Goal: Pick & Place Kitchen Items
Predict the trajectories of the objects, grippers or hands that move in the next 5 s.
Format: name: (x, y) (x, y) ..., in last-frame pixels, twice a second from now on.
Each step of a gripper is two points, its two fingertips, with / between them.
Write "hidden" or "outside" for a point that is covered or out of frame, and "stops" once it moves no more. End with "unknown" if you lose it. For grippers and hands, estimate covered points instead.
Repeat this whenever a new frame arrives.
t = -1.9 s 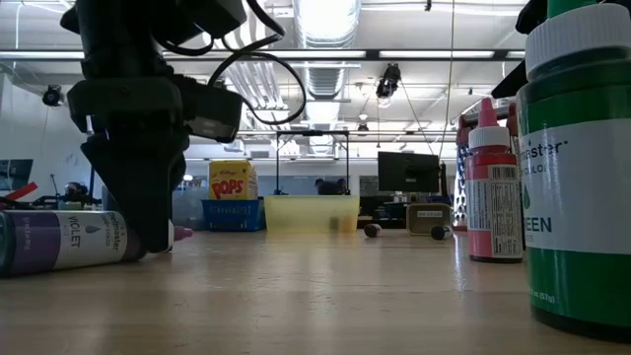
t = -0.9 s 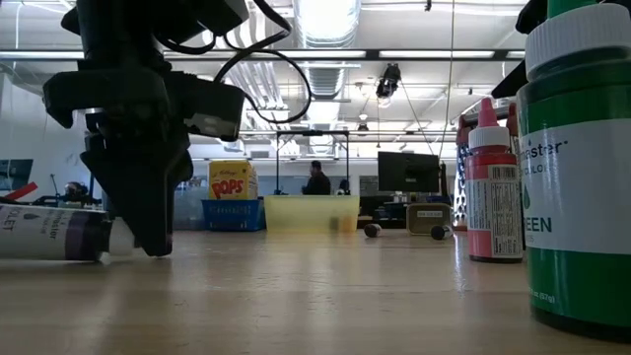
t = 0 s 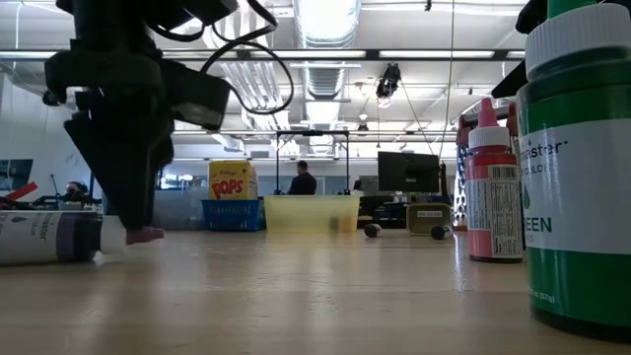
violet food coloring bottle: (45, 237) (41, 238) (39, 238) (36, 237) (39, 236) (80, 215) (243, 128) (313, 122) (320, 170) (321, 194) (318, 194)
robot's left gripper: (142, 230)/(135, 227) (112, 232)/(101, 227) (116, 240)/(107, 238) (111, 245)/(104, 244) (119, 244)/(111, 242) (171, 230)/(163, 226) (345, 45)/(344, 30) (322, 87)/(321, 79) (334, 126)/(332, 119) (336, 152)/(335, 147) (335, 155)/(334, 148)

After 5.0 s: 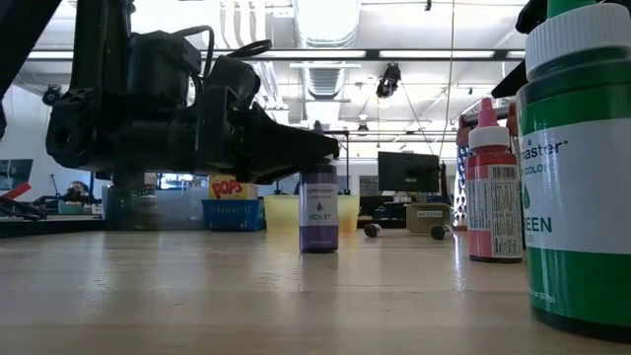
robot's left gripper: (335, 155)/(334, 148) (326, 148)/(322, 137) (272, 116)/(270, 100) (272, 86)/(270, 65) (272, 92)/(270, 72) (272, 100)/(270, 82) (272, 107)/(270, 90) stops
robot's right gripper: (493, 95)/(493, 95) (493, 95)/(493, 95) (493, 95)/(493, 95) (493, 95)/(493, 95) (493, 95)/(493, 95) (483, 84)/(483, 84) (443, 63)/(443, 64) (434, 90)/(434, 90) (472, 85)/(471, 90) (534, 113)/(529, 122) (539, 144)/(533, 151)

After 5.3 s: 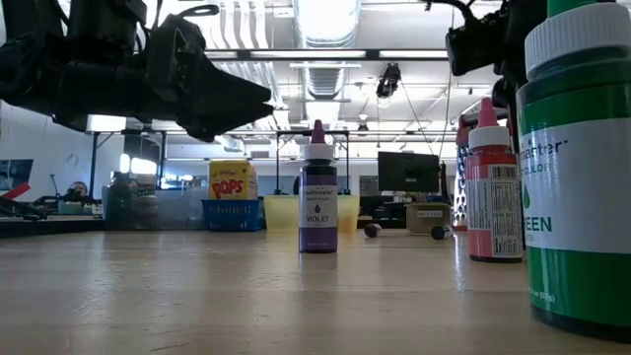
small dark vial: hidden hidden hidden hidden hidden hidden hidden hidden hidden (361, 131) (345, 157)
robot's left gripper: (271, 112)/(269, 96) (271, 117)/(269, 102) (271, 120)/(268, 106) (270, 120)/(268, 106) (270, 126)/(267, 113) (269, 128)/(267, 116) (269, 129)/(267, 117) (269, 129)/(266, 117) (267, 140)/(264, 130) (266, 143)/(264, 134) (265, 146)/(263, 138)
robot's right gripper: (527, 146)/(523, 153) (517, 160)/(515, 168) (518, 165)/(518, 173) (525, 195)/(524, 198) (524, 200)/(522, 201) (524, 200)/(522, 201) (523, 200)/(522, 201) (475, 163)/(476, 166) (392, 104)/(394, 107) (363, 118)/(365, 120) (343, 144)/(345, 145)

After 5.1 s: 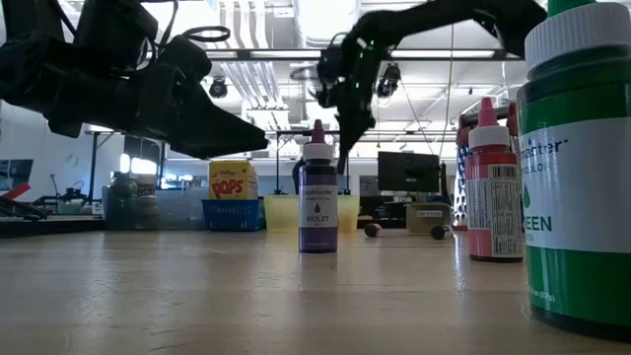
small dark vial: (342, 163) (346, 180) (342, 184) (344, 200) hidden hidden hidden hidden hidden hidden hidden
robot's right gripper: (344, 152)/(346, 153) (347, 165)/(349, 166) (343, 172)/(346, 173) (346, 189)/(348, 190) (346, 201)/(349, 202) (342, 201)/(346, 202) (342, 201)/(345, 202) (342, 193)/(347, 196) (339, 160)/(344, 163) (364, 95)/(366, 100) (410, 32)/(411, 38)

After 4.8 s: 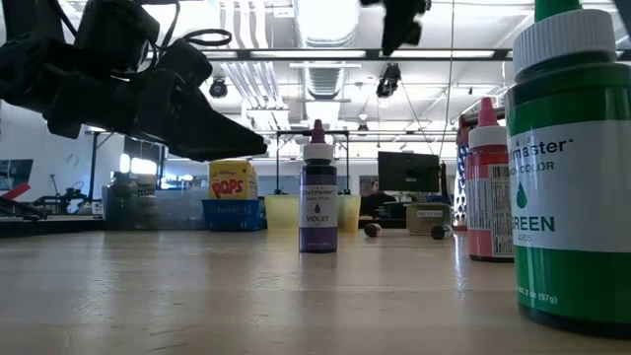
robot's left gripper: (264, 151)/(261, 144) (264, 151)/(261, 144) (264, 151)/(261, 144) (264, 151)/(261, 144) (264, 151)/(261, 144) (264, 151)/(261, 144) (258, 152)/(266, 149) (225, 148)/(245, 149) stops
robot's right gripper: (386, 49)/(387, 55) (462, 20)/(461, 27) (547, 20)/(541, 38) (617, 64)/(616, 81) (628, 131)/outside outside outside outside outside outside outside

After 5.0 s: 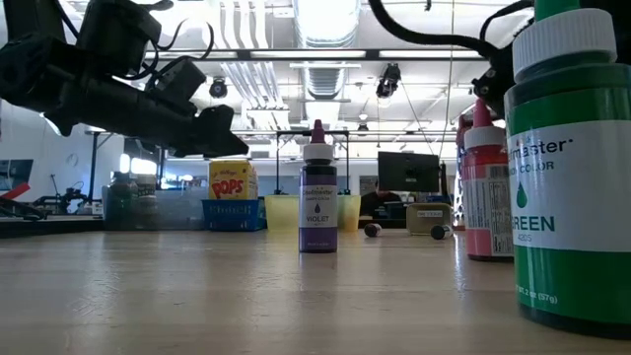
small dark vial: hidden hidden hidden hidden hidden hidden (480, 56) (370, 62) (344, 61) (340, 53) (334, 49)
robot's right gripper: outside outside outside outside outside outside (454, 45)/(458, 46) (350, 61)/(353, 63) (336, 55)/(340, 57) (327, 47)/(329, 51) (325, 40)/(326, 44)

